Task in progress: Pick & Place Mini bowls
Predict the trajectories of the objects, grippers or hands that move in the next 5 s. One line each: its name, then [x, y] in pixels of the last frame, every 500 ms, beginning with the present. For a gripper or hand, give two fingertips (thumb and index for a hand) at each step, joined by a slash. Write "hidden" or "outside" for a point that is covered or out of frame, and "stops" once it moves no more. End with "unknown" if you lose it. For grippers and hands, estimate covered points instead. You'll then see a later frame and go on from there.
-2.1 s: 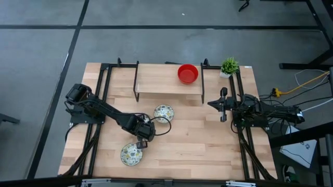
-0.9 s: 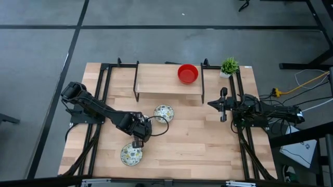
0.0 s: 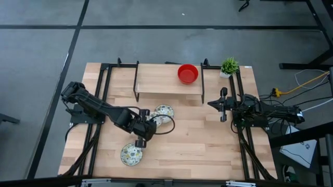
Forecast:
floral patterned mini bowl: [152, 121] [157, 112] [158, 104] [158, 98] [157, 92] [156, 86] [154, 81] [151, 76] stops
robot's left gripper: [151, 130]/[151, 130] [155, 122]/[155, 122] [156, 113]/[156, 113] [156, 108]/[156, 108] [156, 102]/[156, 102] [155, 96]/[155, 96] [154, 92]/[154, 92] [151, 85]/[151, 85] [151, 81]/[151, 81] [153, 83]/[153, 83] [154, 84]/[155, 85]

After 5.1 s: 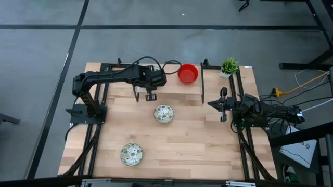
human hand: outside outside outside outside outside [173, 182]/[189, 167] [173, 167]/[187, 152] outside outside outside outside
robot's left gripper: [155, 84]/[155, 85] [154, 82]/[155, 85] [154, 82]/[155, 86] [153, 91]/[153, 95] [143, 108]/[143, 113] [134, 124]/[133, 128] [127, 130]/[127, 135] [127, 133]/[127, 138] [132, 141]/[131, 145] stops

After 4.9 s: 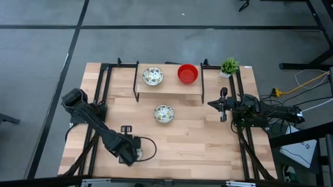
floral patterned mini bowl: [131, 154] [131, 154] [131, 154] [131, 154] [131, 154] [131, 154] [132, 154] [133, 153] [135, 152] [137, 150] [140, 143]
robot's left gripper: [131, 142]/[131, 146] [131, 142]/[131, 146] [135, 141]/[134, 146] [135, 151]/[134, 155] [132, 160]/[131, 165] [130, 162]/[129, 166] [131, 164]/[130, 169] [131, 163]/[130, 164] [131, 162]/[131, 162] [134, 160]/[134, 160] [137, 155]/[137, 155]

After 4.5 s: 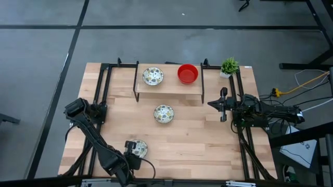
floral patterned mini bowl: [137, 150] [140, 143] [144, 136] [147, 128] [150, 117] [152, 102] [152, 88] [152, 77] [150, 70] stops
robot's left gripper: [134, 160]/[134, 160] [137, 155]/[137, 155] [142, 147]/[142, 147] [144, 139]/[144, 139] [147, 129]/[147, 129] [150, 114]/[150, 114] [151, 100]/[151, 100] [151, 89]/[151, 89] [151, 80]/[151, 80] stops

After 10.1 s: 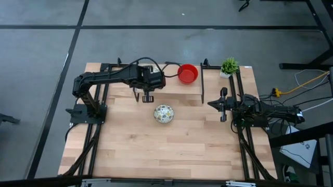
robot's left gripper: [152, 86]/[152, 86] [151, 82]/[151, 82] [151, 82]/[151, 82] [153, 83]/[153, 83] [154, 95]/[154, 95] [154, 111]/[154, 112] [156, 119]/[156, 120] [157, 122]/[156, 124] [161, 122]/[160, 126] stops

